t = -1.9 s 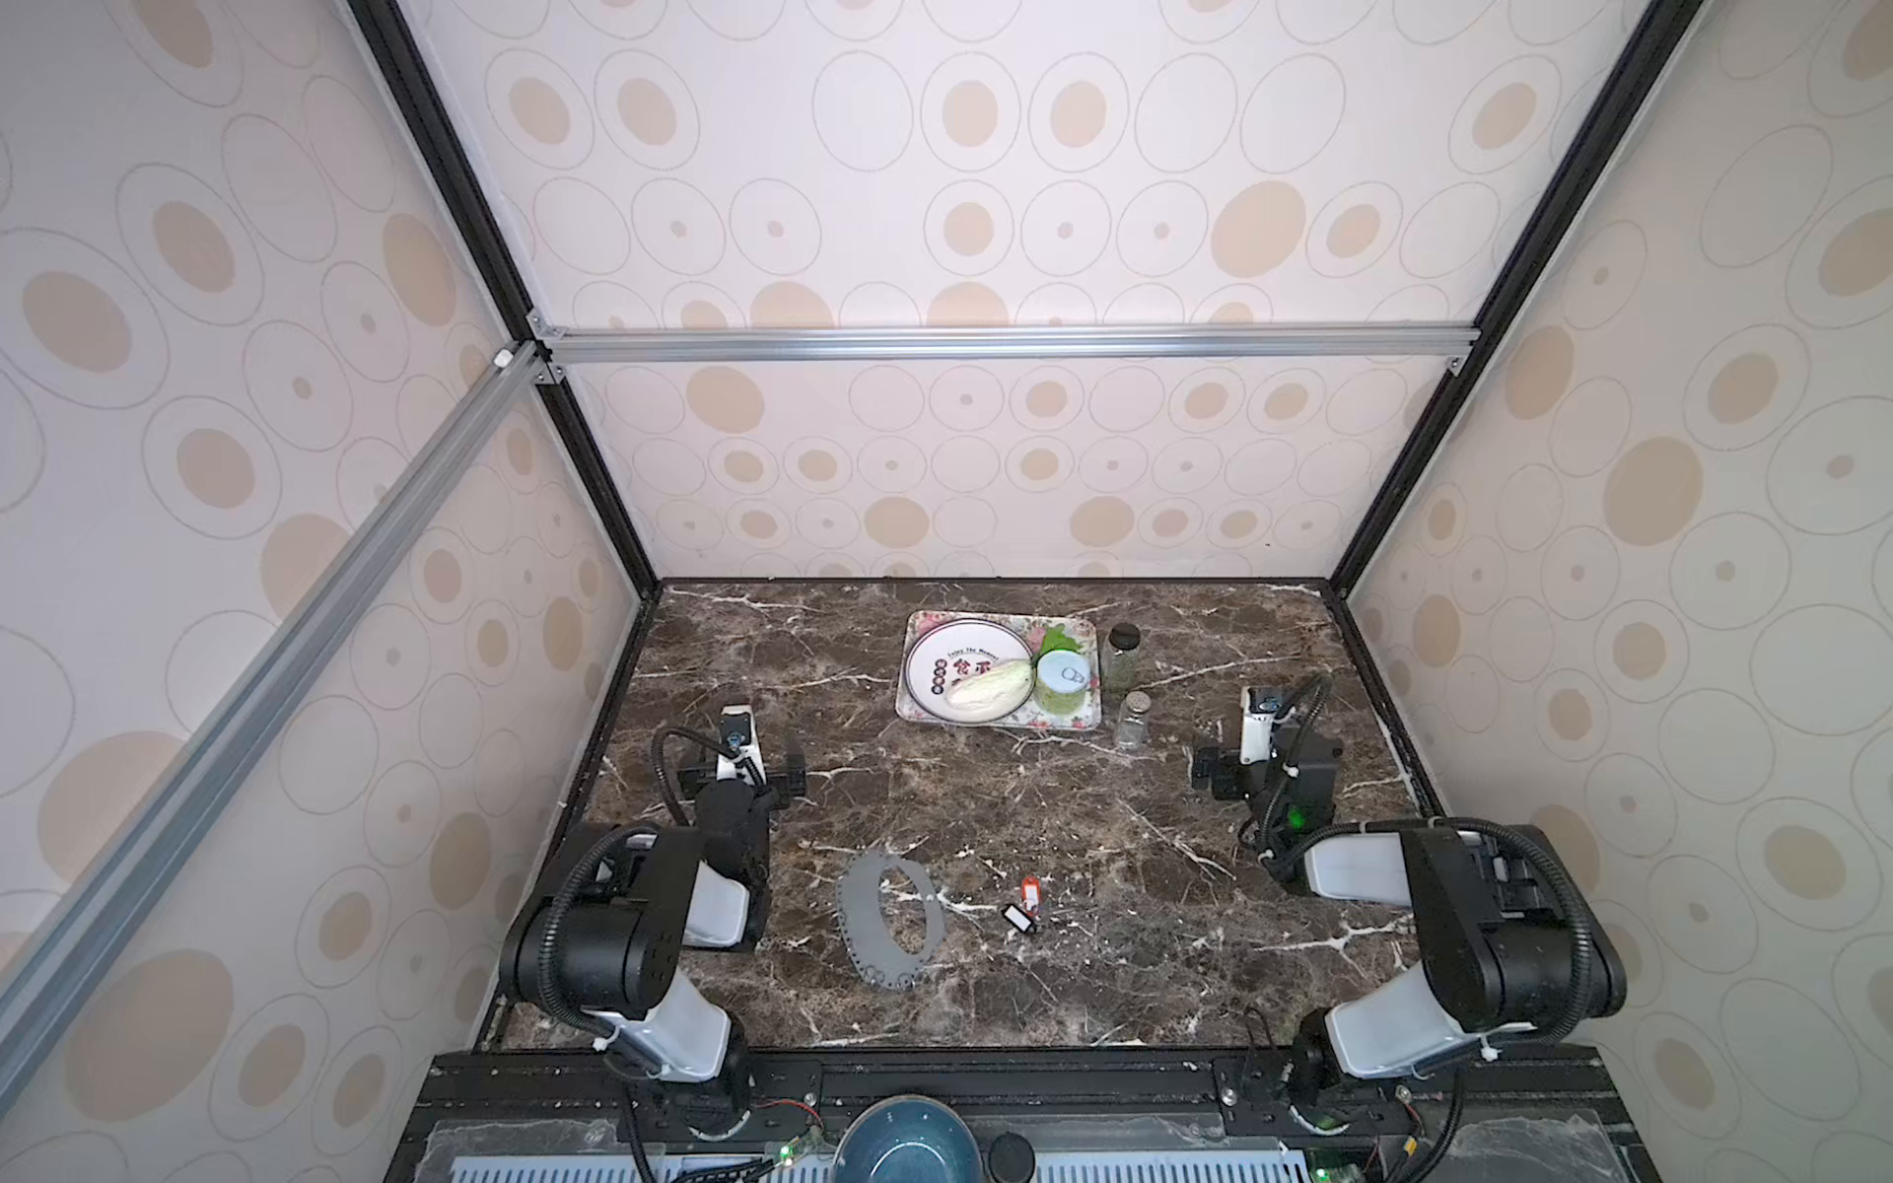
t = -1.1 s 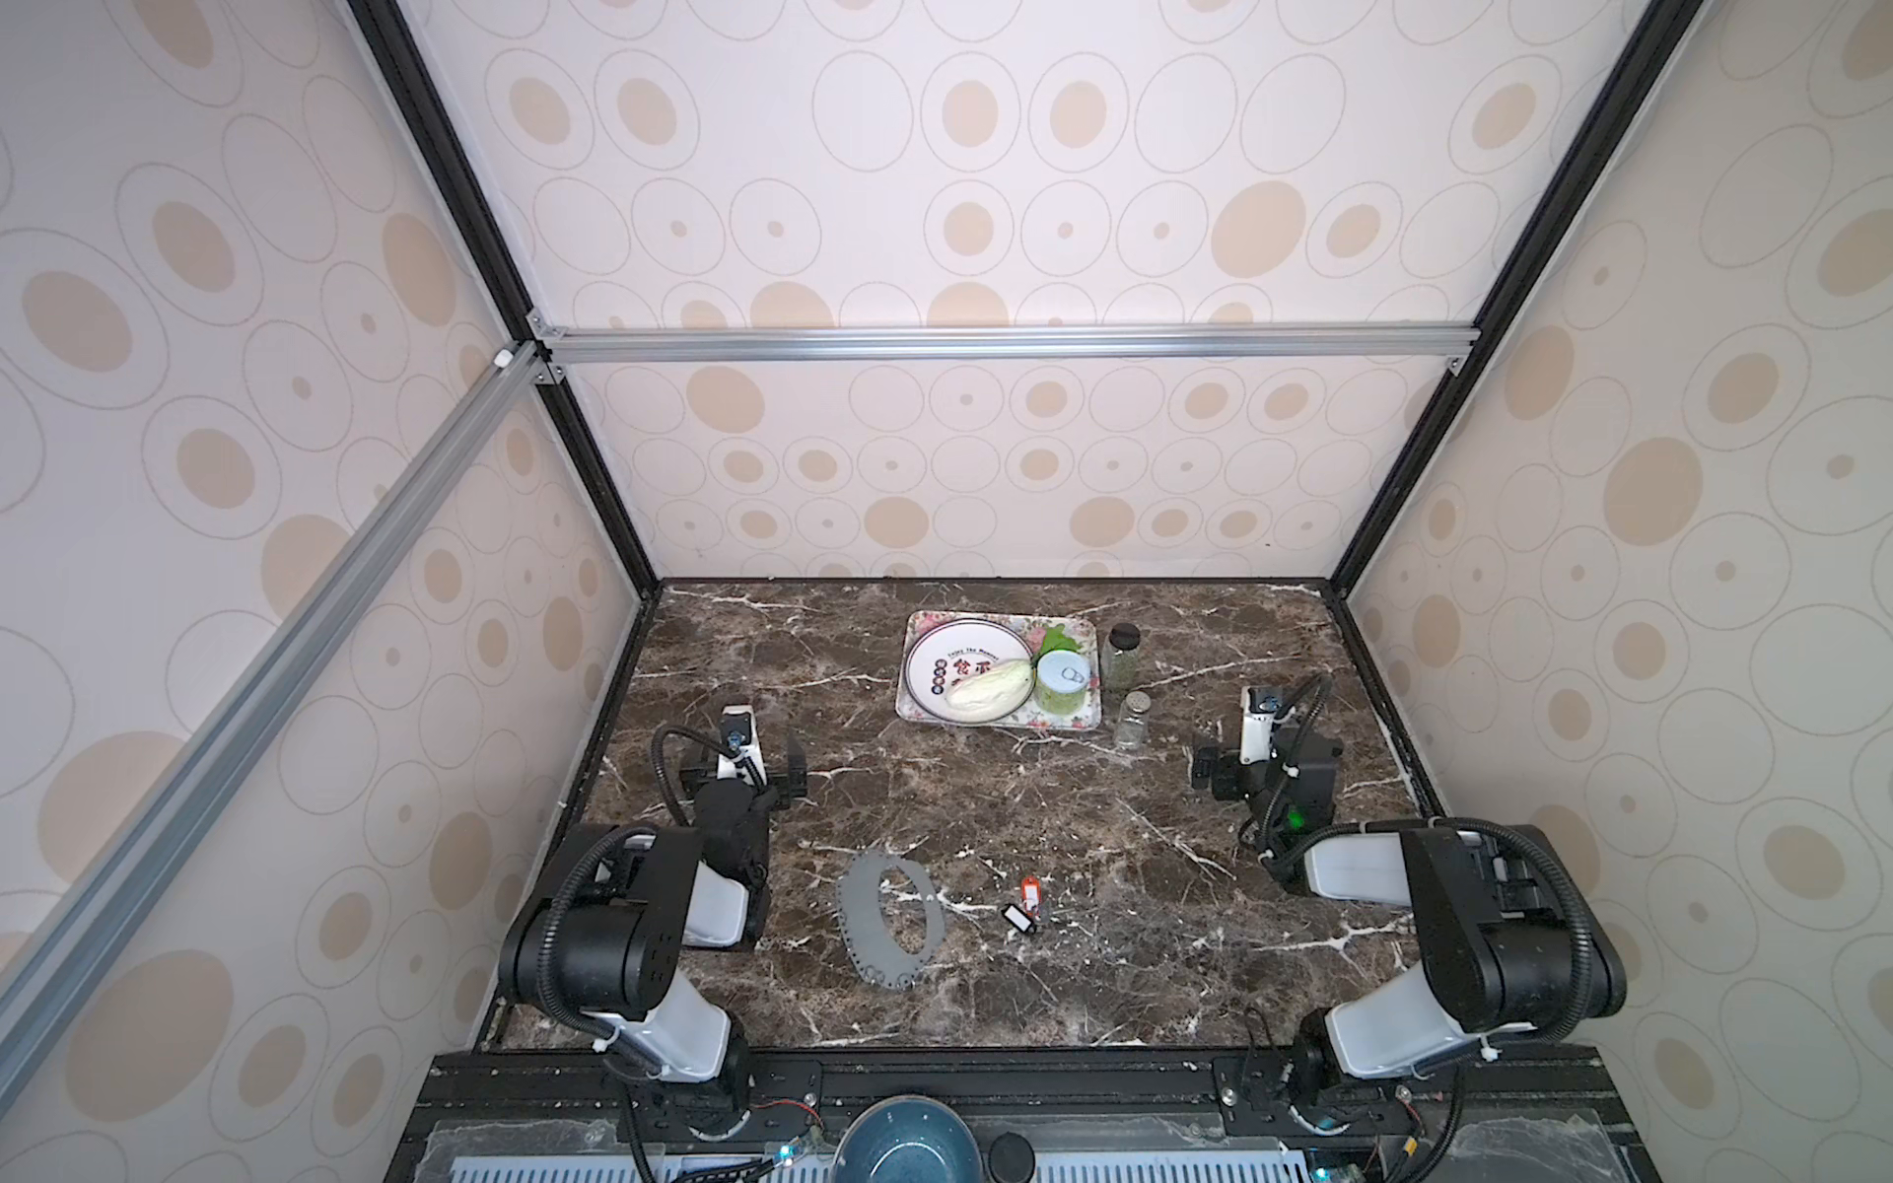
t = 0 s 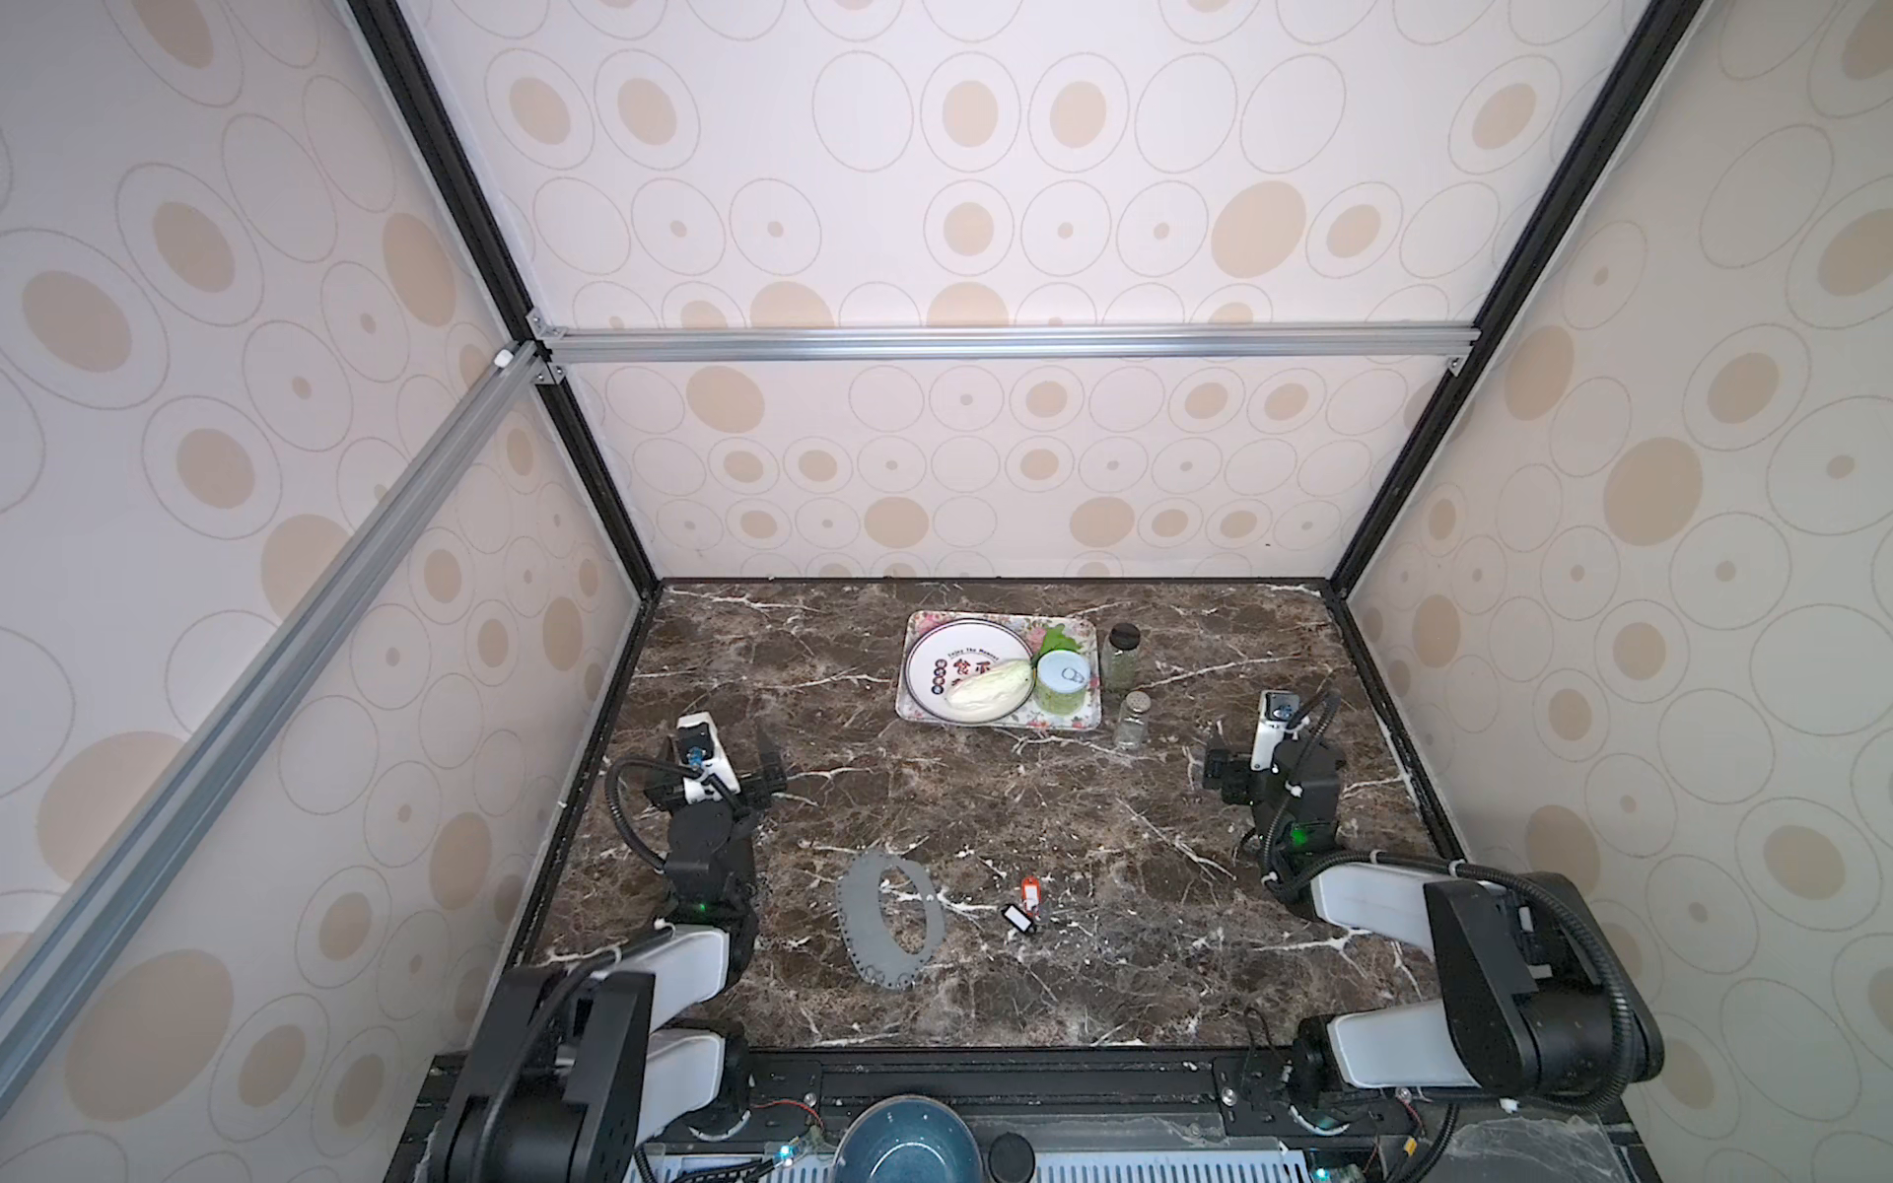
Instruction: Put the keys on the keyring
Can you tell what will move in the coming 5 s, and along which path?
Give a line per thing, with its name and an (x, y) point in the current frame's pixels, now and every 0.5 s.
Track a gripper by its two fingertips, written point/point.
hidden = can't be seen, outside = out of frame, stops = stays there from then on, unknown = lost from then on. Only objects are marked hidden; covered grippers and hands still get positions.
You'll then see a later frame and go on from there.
robot's left gripper: (673, 736)/(753, 717) (650, 726)/(725, 691) (714, 782)/(762, 745) (705, 779)/(763, 747) (711, 779)/(767, 752) (723, 780)/(782, 757) (708, 782)/(773, 755) (684, 787)/(749, 754) (679, 792)/(744, 757) (700, 773)/(765, 736) (722, 571)/(811, 587)
robot's right gripper: (1215, 732)/(1290, 734) (1253, 681)/(1327, 707) (1205, 735)/(1267, 753) (1193, 631)/(1245, 647) (1066, 634)/(1118, 634) (975, 660)/(1037, 635) (1006, 743)/(1052, 724) (955, 832)/(986, 812) (893, 847)/(920, 831) (911, 774)/(941, 753) (982, 795)/(1011, 770)

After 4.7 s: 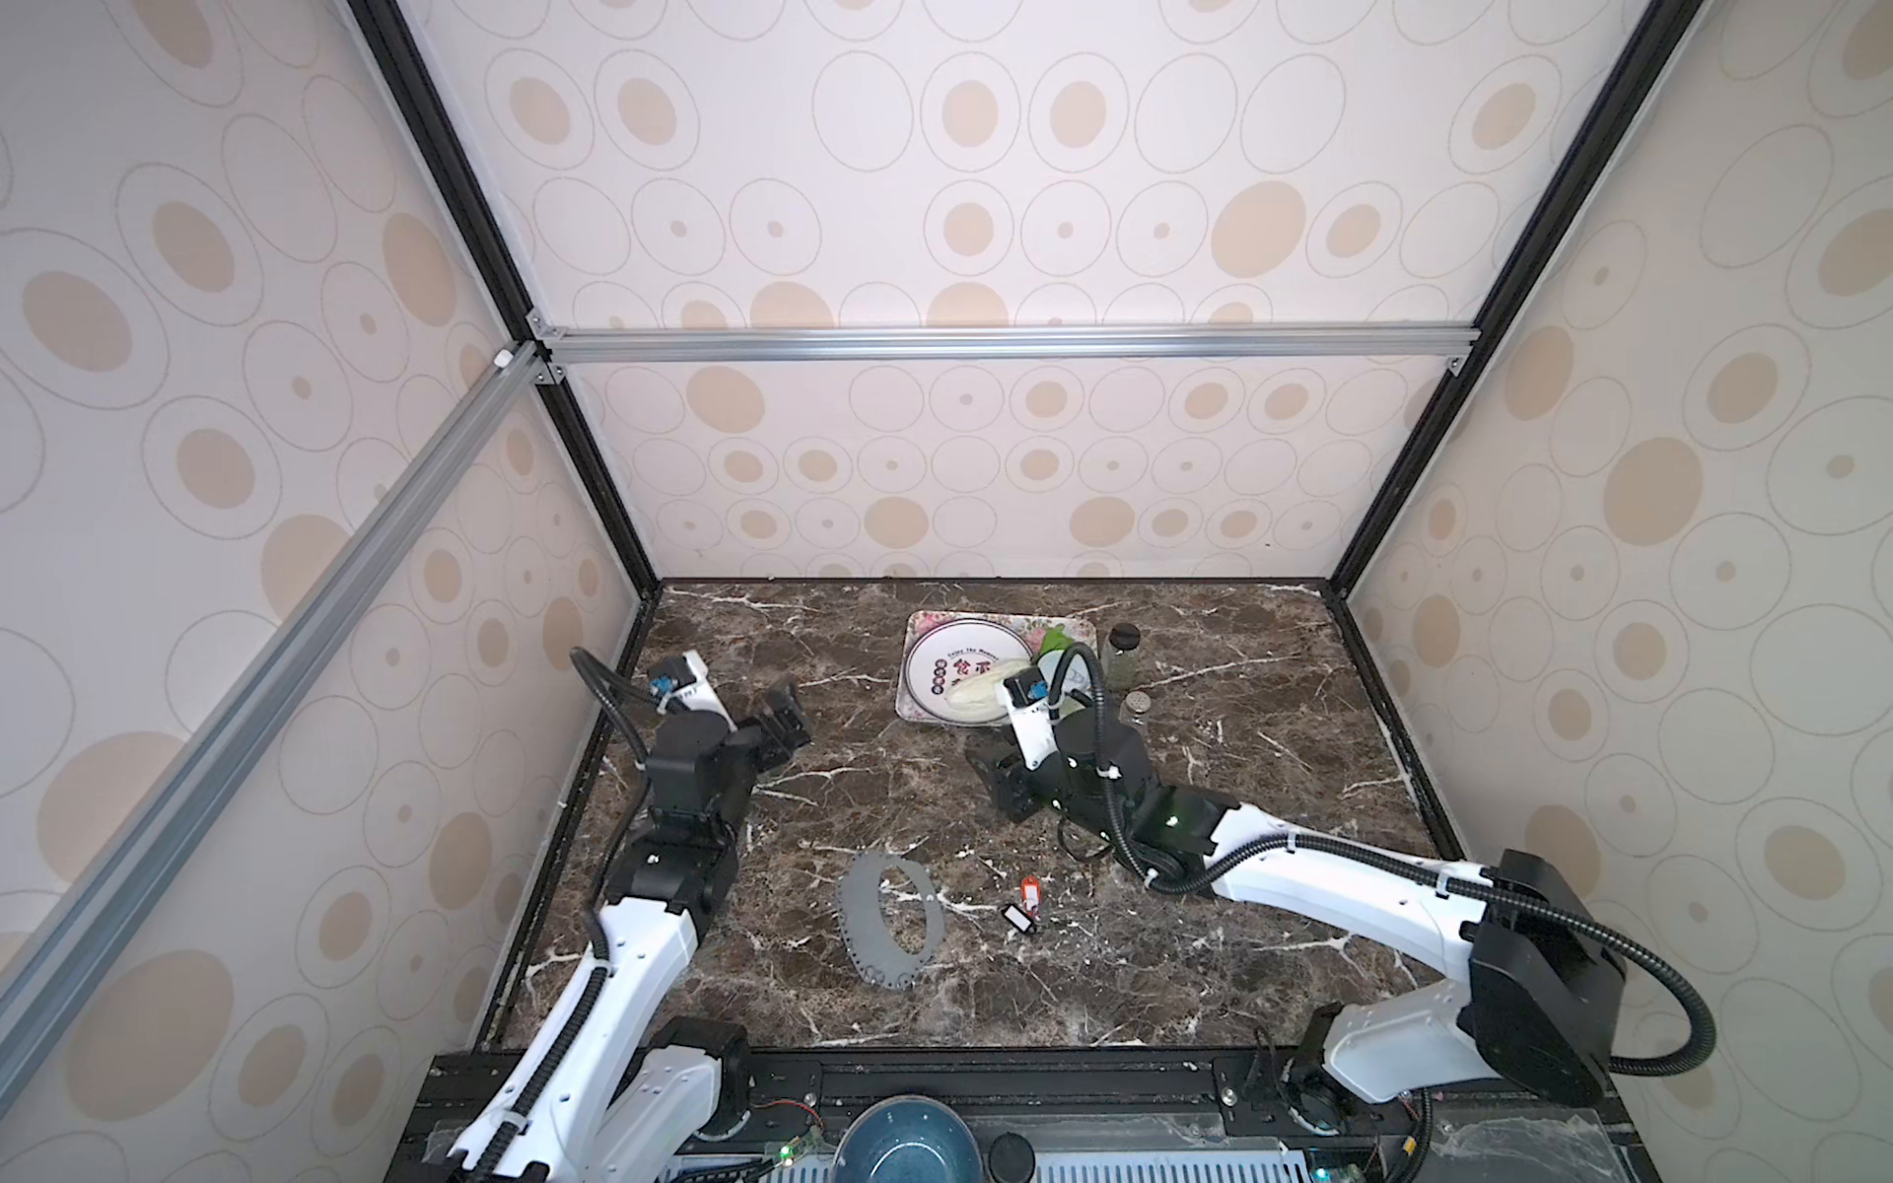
flat metal keyring plate: (890, 917) (890, 917) (890, 917) (890, 917) (890, 917) (890, 917) (890, 917) (891, 917) (903, 917) (932, 898) (948, 849)
robot's left gripper: (723, 702)/(789, 670) (765, 566)/(827, 615) (846, 755)/(830, 802) (877, 824)/(861, 845) (867, 835)/(853, 849) (869, 841)/(858, 851) (866, 843)/(859, 848) (862, 842)/(861, 842) (892, 840)/(891, 840) (944, 810)/(944, 810) (971, 778)/(971, 778)
robot's right gripper: (966, 756)/(997, 735) (994, 780)/(1024, 756) (1001, 781)/(1033, 754) (999, 783)/(1033, 754) (1000, 782)/(1036, 753) (1002, 781)/(1038, 752) (1002, 781)/(1039, 752) (1003, 780)/(1040, 751) (1005, 777)/(1043, 748) (1038, 766)/(1077, 743) (1035, 763)/(1073, 739)

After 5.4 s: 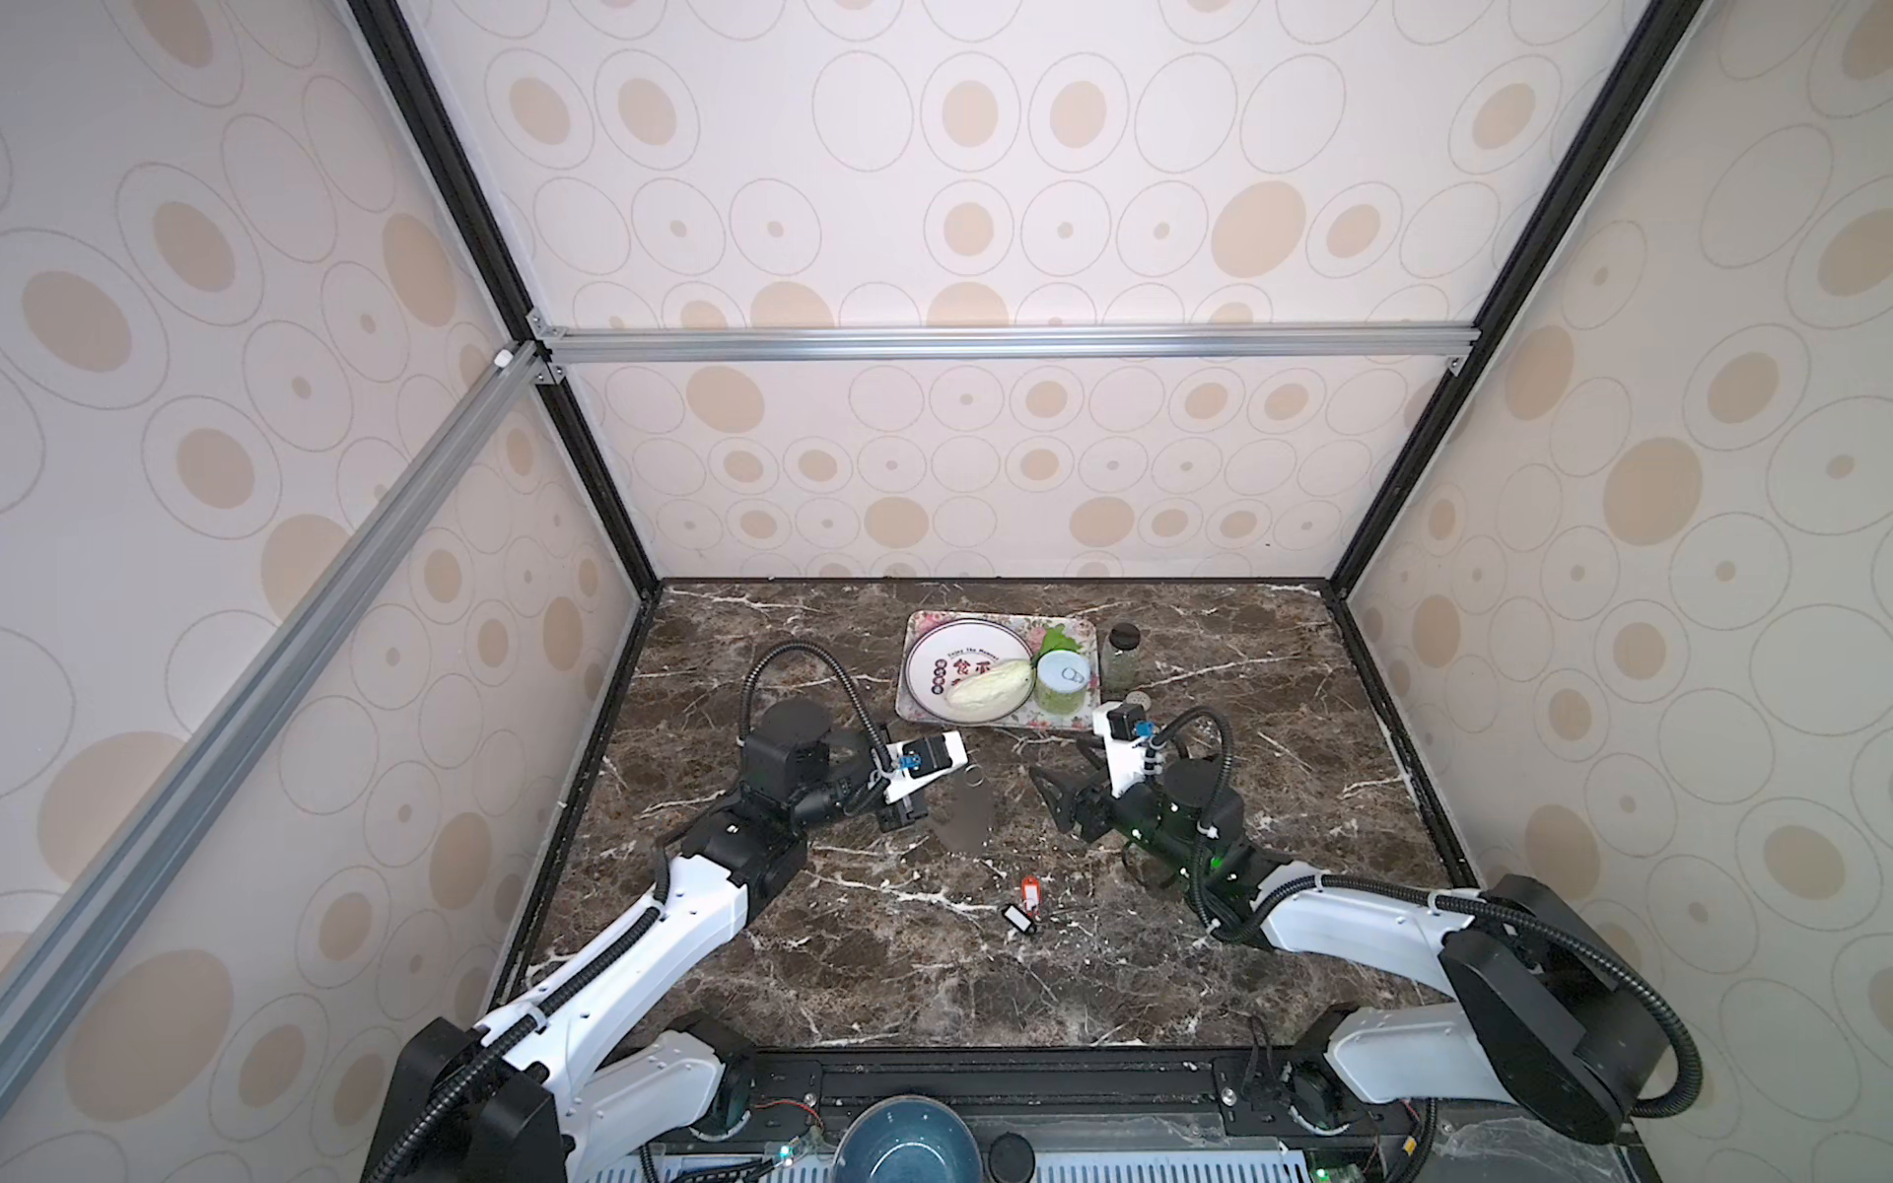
flat metal keyring plate: (961, 810) (950, 802) (938, 793) (926, 788) (911, 795) (900, 800) stops
robot's left gripper: (966, 750)/(966, 750) (956, 682)/(957, 682) (897, 719)/(898, 719) (908, 747)/(908, 747) stops
robot's right gripper: (1032, 768)/(1073, 742) (1040, 770)/(1083, 746) (1042, 765)/(1085, 743) (1045, 780)/(1089, 758) (1040, 783)/(1080, 763) (1023, 777)/(1063, 755) (1066, 851)/(1101, 832) (1056, 906)/(1083, 883) (1024, 924)/(1050, 903) (1010, 891)/(1037, 872) (1018, 914)/(1041, 875)

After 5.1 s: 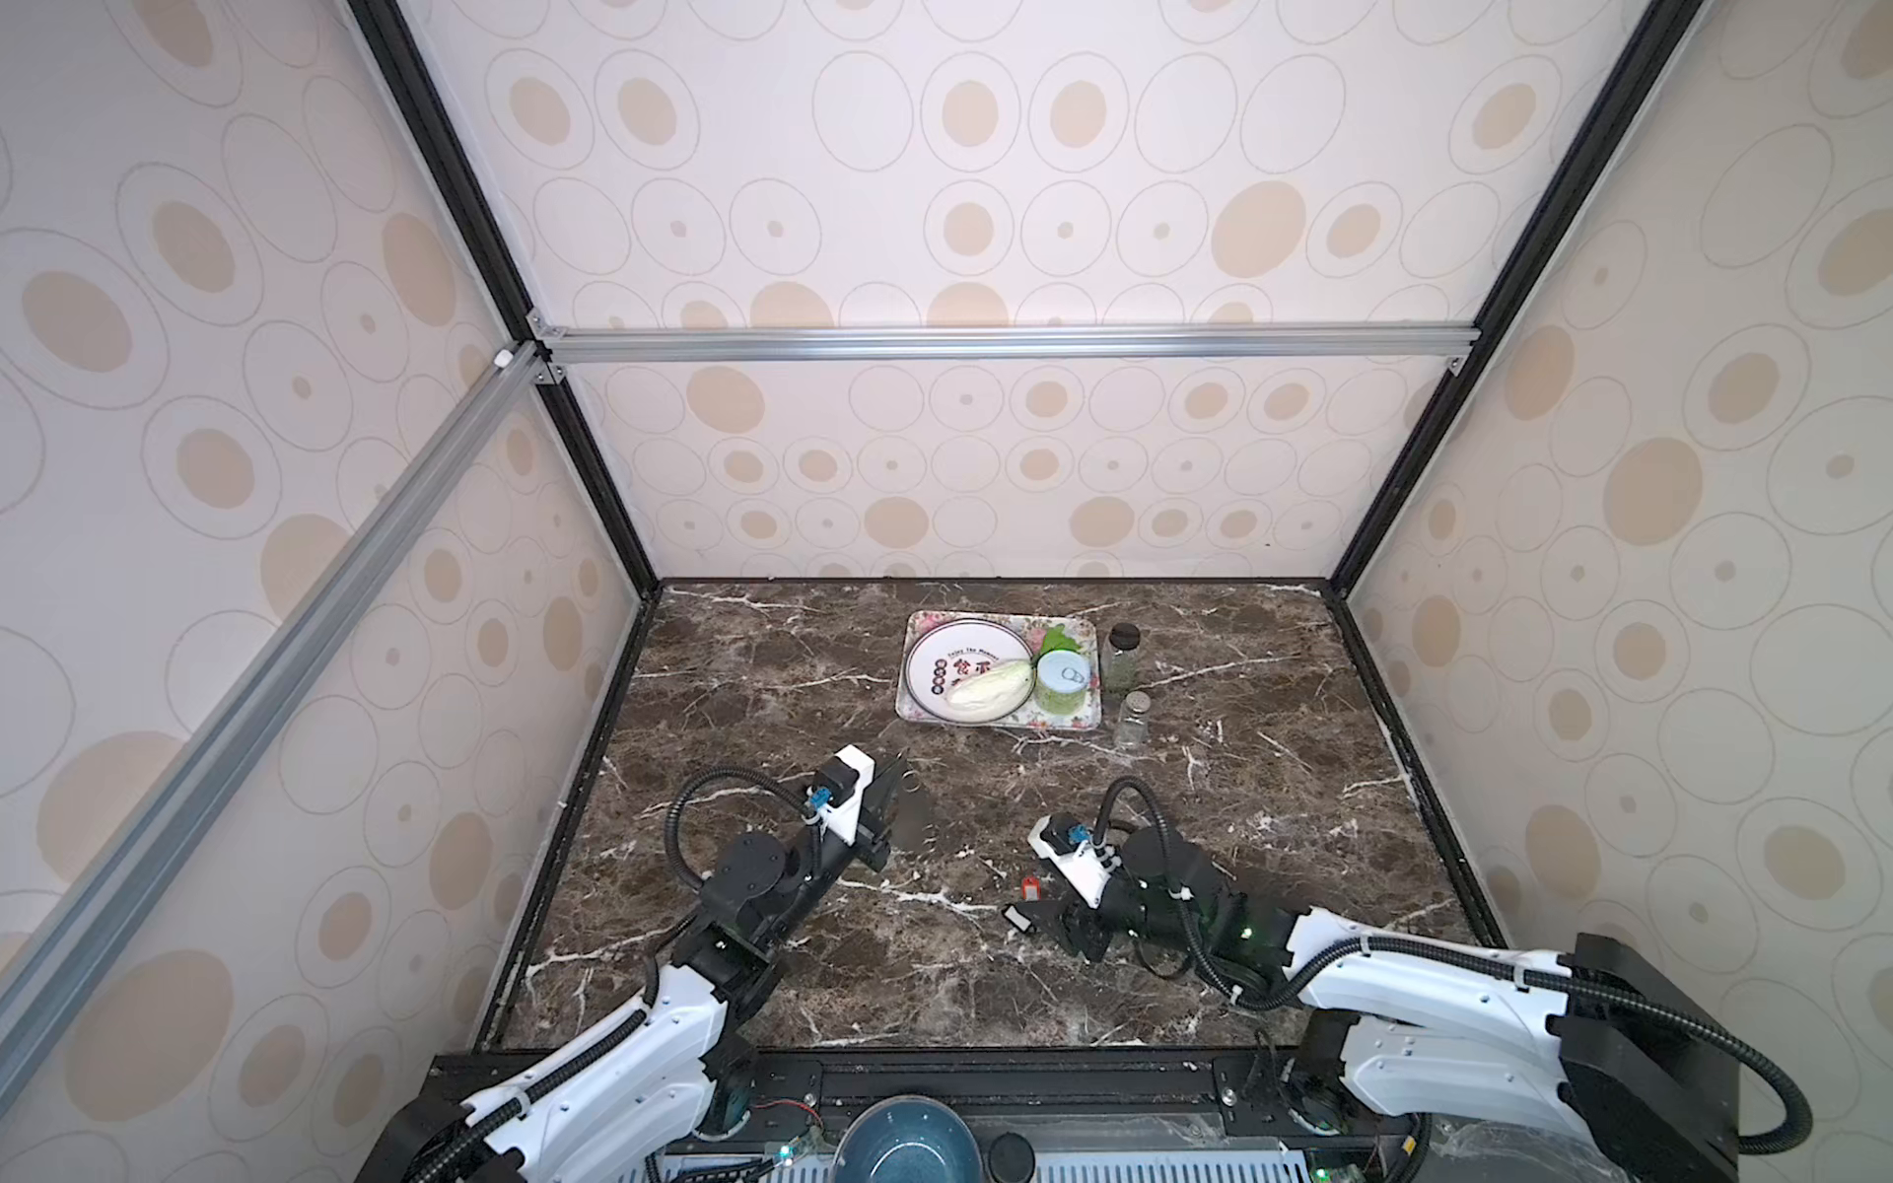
robot's right gripper: (1017, 903)/(1038, 863) (1005, 867)/(1016, 830) (1018, 918)/(1018, 876) (1008, 920)/(1008, 886) (1001, 906)/(1002, 874) (999, 914)/(999, 885) (999, 919)/(997, 901) (996, 910)/(995, 906) (996, 914)/(995, 907) (994, 903)/(994, 903) (998, 852)/(998, 852)

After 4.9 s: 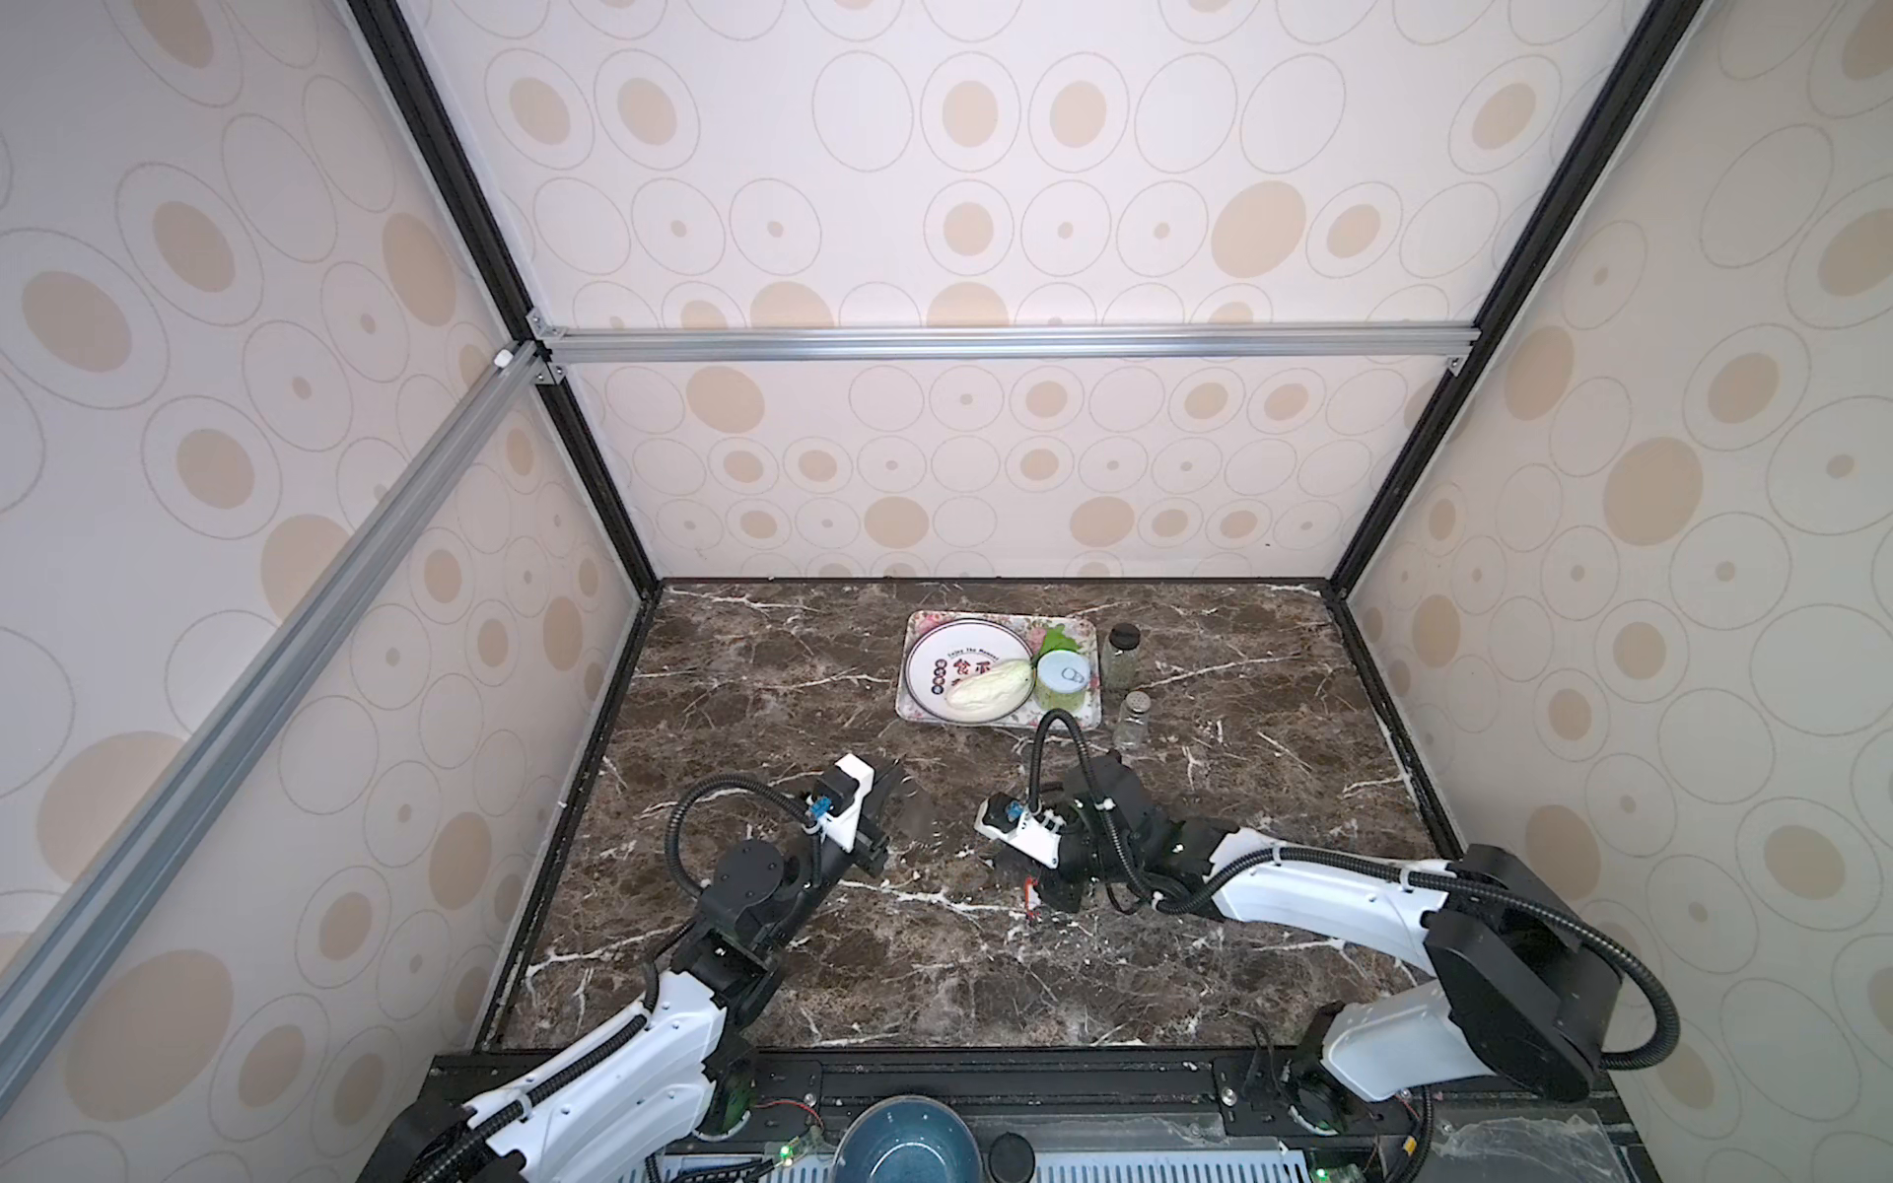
flat metal keyring plate: (899, 810) (914, 816) (941, 828) (957, 840) (973, 852) (978, 857) (979, 860) (982, 861) (986, 861) stops
key with black tag: (1021, 893) (1036, 855) (1080, 821) (1094, 829) (1109, 837) (1099, 839) (1088, 847) (1061, 864) (1059, 868) stops
robot's left gripper: (900, 765)/(900, 765) (919, 779)/(919, 779) (957, 792)/(957, 793) (971, 808)/(971, 808) (992, 825)/(992, 825) (1001, 835)/(1001, 835) (1003, 839)/(1003, 840) (1006, 840)/(1006, 840) (1009, 840)/(1009, 840) stops
robot's right gripper: (999, 858)/(999, 858) (1032, 822)/(1032, 822) (1087, 803)/(1087, 803) (1111, 810)/(1111, 810) (1116, 813)/(1116, 813) (1109, 817)/(1109, 817) (1097, 826)/(1097, 826) (1070, 844)/(1070, 844) (1066, 853)/(1066, 853) (1059, 858)/(1059, 858) (1053, 862)/(1053, 862)

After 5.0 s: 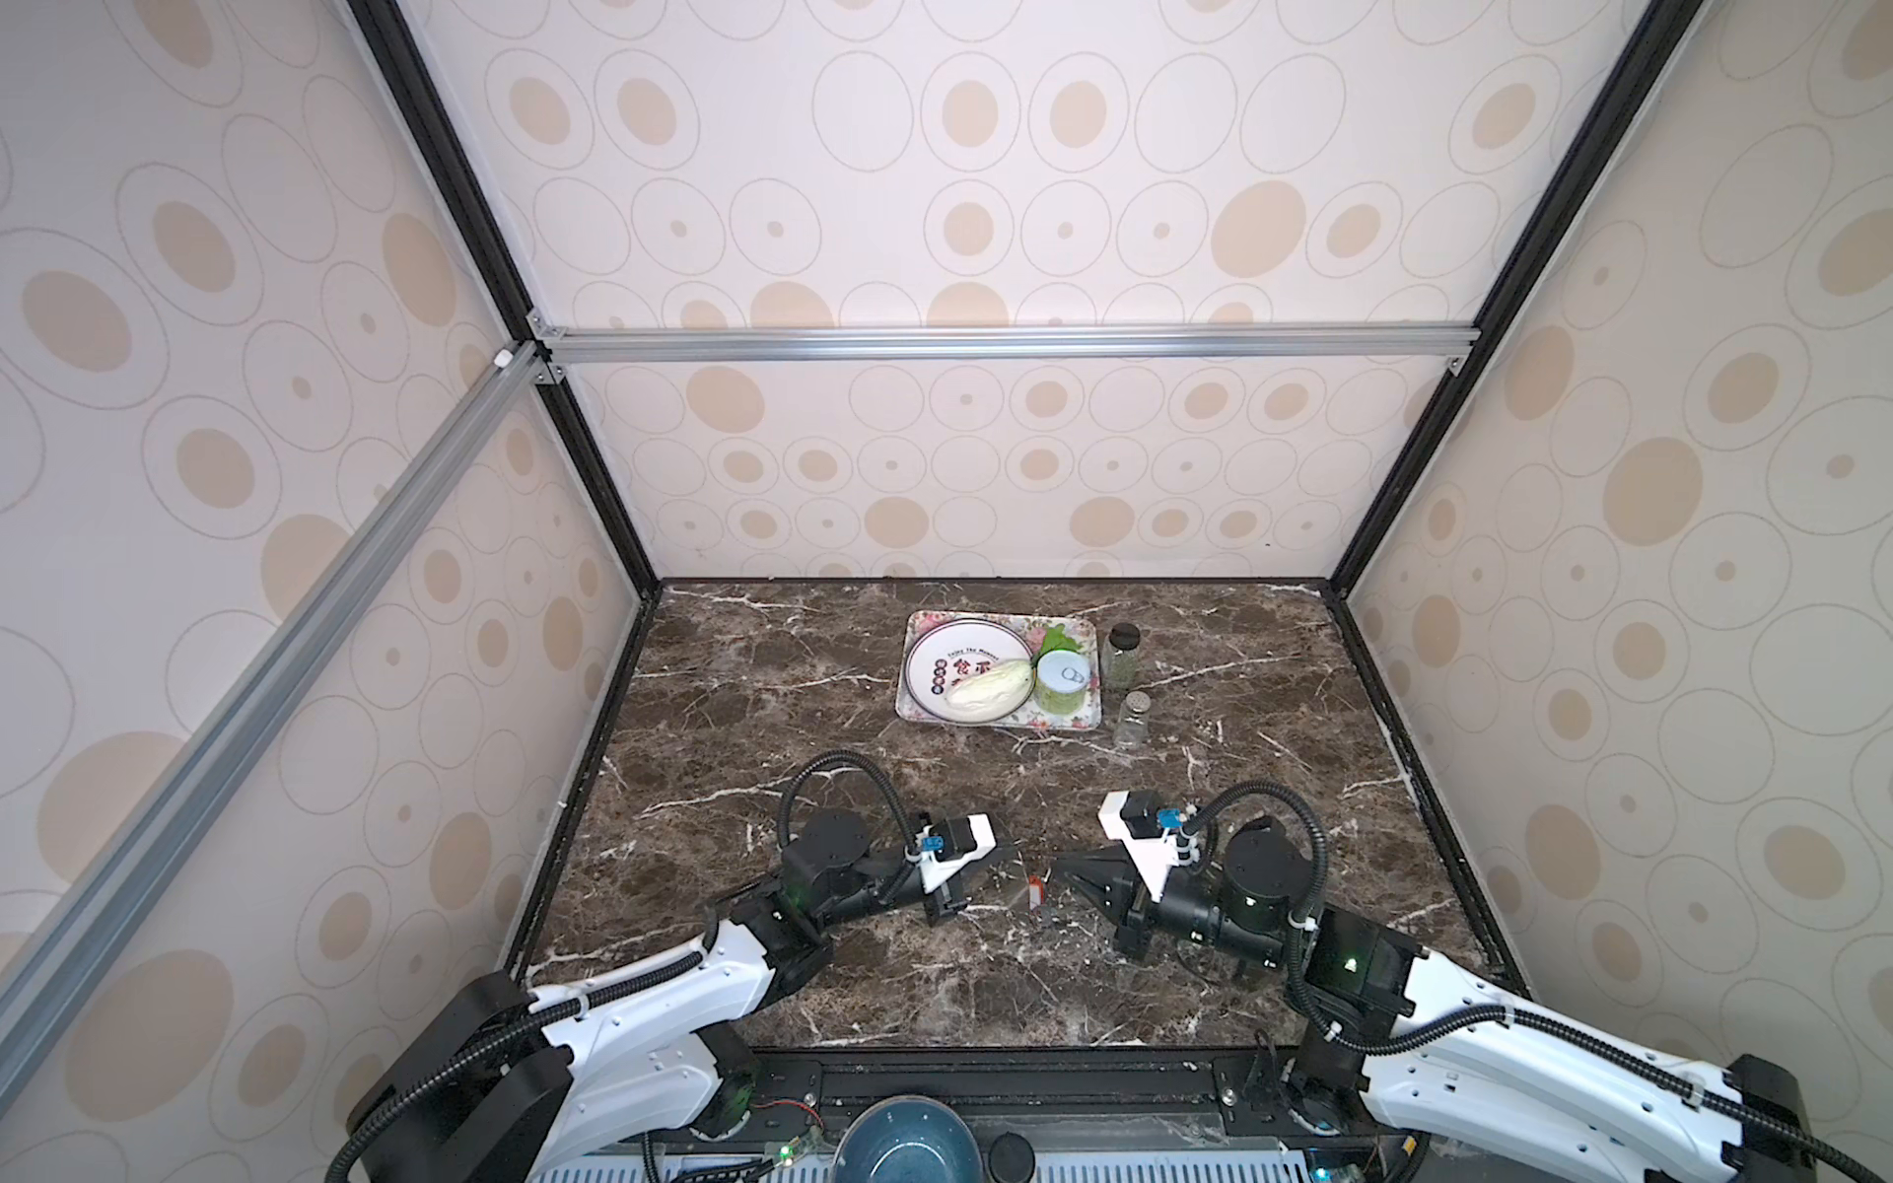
robot's right gripper: (1053, 862)/(1053, 862) (1048, 862)/(1048, 862) (1044, 859)/(1044, 859) (1045, 857)/(1045, 857) (1046, 854)/(1046, 854) (1047, 849)/(1047, 849) (1045, 848)/(1045, 848) (1045, 848)/(1046, 846) (1062, 838)/(1083, 819) (1070, 838)/(1094, 819) (1052, 851)/(1074, 831)

